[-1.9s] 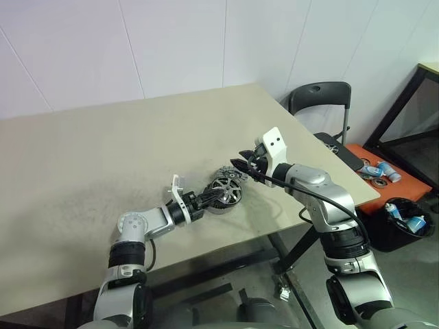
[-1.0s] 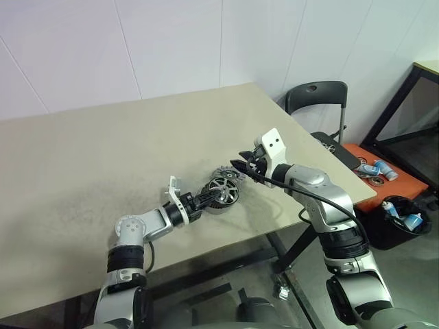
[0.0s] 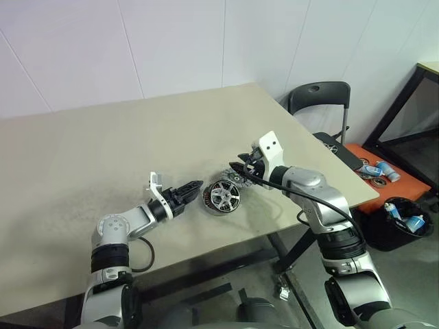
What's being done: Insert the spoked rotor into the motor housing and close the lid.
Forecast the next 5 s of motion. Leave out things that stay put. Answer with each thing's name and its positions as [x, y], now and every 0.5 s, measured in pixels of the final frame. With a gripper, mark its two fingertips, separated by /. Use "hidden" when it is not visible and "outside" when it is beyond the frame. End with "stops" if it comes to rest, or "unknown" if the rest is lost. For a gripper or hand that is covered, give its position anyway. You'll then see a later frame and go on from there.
left gripper: [203, 181]/[200, 182] [182, 168]/[177, 168] [185, 185]/[181, 182] [191, 220]/[185, 204] [194, 220]/[187, 205] [193, 219]/[186, 205] [188, 223]/[181, 210] [186, 228]/[180, 215] [187, 228]/[181, 216] [190, 226]/[183, 214] [191, 225]/[183, 213]
right gripper: [228, 163]/[237, 156] [228, 174]/[236, 167] [235, 192]/[237, 187] [232, 201]/[228, 184] [231, 201]/[231, 185] [229, 200]/[229, 185] [227, 200]/[227, 187] [224, 196]/[224, 186] [221, 183]/[221, 175] [217, 180]/[218, 174] [217, 181]/[217, 172]

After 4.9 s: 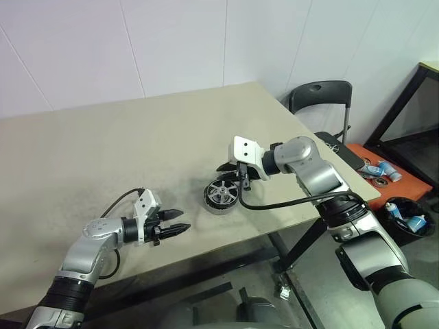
spoked rotor: [222, 193] [222, 193] [219, 194] [218, 193] [217, 193] [217, 193] [216, 190] [215, 182] [217, 190] stops
left gripper: [191, 225]/[184, 212] [188, 225]/[182, 213] [187, 224]/[180, 212] [184, 191]/[179, 177] [201, 187]/[194, 174] [203, 184]/[195, 173] [199, 185]/[192, 173] [197, 187]/[189, 176] [193, 190]/[186, 179] stops
right gripper: [216, 178]/[216, 170] [219, 192]/[219, 180] [219, 192]/[222, 182] [217, 193]/[219, 184] [217, 193]/[219, 186] [216, 193]/[219, 186] [214, 190]/[217, 184] [213, 181]/[216, 176] [215, 189]/[218, 184] [215, 189]/[217, 183] [212, 188]/[215, 182]

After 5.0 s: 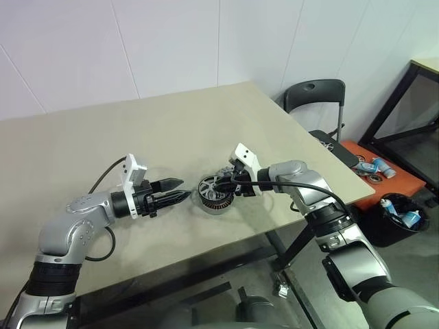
spoked rotor: [214, 188] [214, 191] [216, 192] [213, 186] [213, 179] [212, 182] [215, 185] [215, 190] stops
left gripper: [192, 192]/[184, 181] [191, 193]/[184, 182] [191, 193]/[184, 182] [186, 197]/[178, 187] [184, 198]/[177, 188] [183, 199]/[176, 189] [180, 202]/[173, 193] stops
right gripper: [212, 188]/[215, 182] [213, 191]/[215, 185] [215, 192]/[217, 186] [211, 185]/[214, 180] [211, 179]/[214, 173] [210, 181]/[213, 175] [213, 184]/[216, 178] [213, 190]/[216, 184] stops

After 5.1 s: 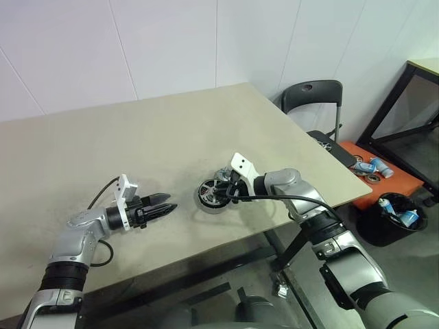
left gripper: [178, 205]/[171, 195] [177, 204]/[171, 195] [179, 206]/[172, 196] [178, 205]/[171, 196] [178, 207]/[172, 197] [182, 204]/[176, 194] [186, 201]/[179, 192] [192, 196]/[184, 186] [195, 194]/[186, 184] [195, 196]/[188, 186] [195, 201]/[186, 191]
right gripper: [213, 193]/[215, 187] [212, 195]/[215, 190] [215, 192]/[218, 187] [214, 192]/[217, 184] [214, 165]/[217, 161] [210, 175]/[212, 173] [207, 183]/[211, 180] [211, 179]/[214, 176] [218, 190]/[219, 183] [230, 202]/[226, 184] [230, 201]/[224, 184]

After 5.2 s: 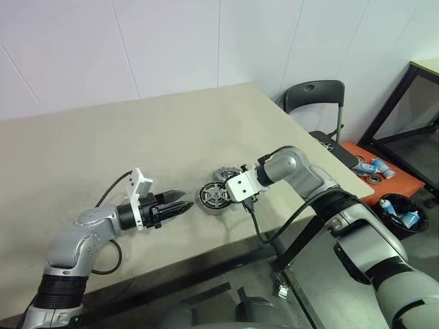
spoked rotor: [216, 196] [215, 196] [214, 197] [212, 196] [210, 196] [207, 199] stops
round motor housing: [215, 198] [214, 199] [213, 199] [211, 199] [208, 198] [205, 201] stops
gray round lid: [228, 177] [227, 177] [226, 177] [230, 181] [234, 186] stops
left gripper: [194, 203]/[186, 193] [191, 207]/[183, 197] [188, 209]/[180, 199] [188, 209]/[180, 199] [189, 208]/[181, 199] [190, 210]/[182, 200] [191, 211]/[184, 201] [195, 210]/[188, 199] [199, 206]/[192, 196] stops
right gripper: [230, 201]/[224, 184] [233, 206]/[228, 188] [232, 206]/[227, 190] [227, 207]/[223, 190] [220, 209]/[219, 190] [218, 212]/[216, 192] [217, 192]/[218, 176] [228, 169]/[232, 163] [247, 190]/[250, 189] [248, 192]/[251, 193] [244, 186]/[247, 189]

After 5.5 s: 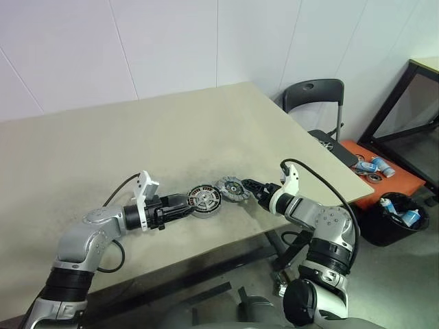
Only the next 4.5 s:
gray round lid: [233, 188] [233, 188] [233, 188] [233, 188] [232, 188] [231, 188] [233, 188] [233, 184] [228, 177] [220, 175]
left gripper: [197, 206]/[190, 197] [192, 209]/[185, 199] [190, 211]/[183, 200] [191, 209]/[184, 199] [186, 209]/[180, 199] [184, 208]/[179, 198] [181, 209]/[175, 201] [183, 210]/[177, 200] [188, 201]/[183, 191] [192, 192]/[185, 184]
right gripper: [241, 181]/[244, 184] [240, 185]/[244, 189] [237, 188]/[241, 192] [236, 185]/[240, 190] [243, 188]/[246, 191] [245, 191]/[248, 194] [240, 190]/[244, 193] [237, 183]/[240, 187] [235, 178]/[238, 180] [227, 176]/[231, 173]

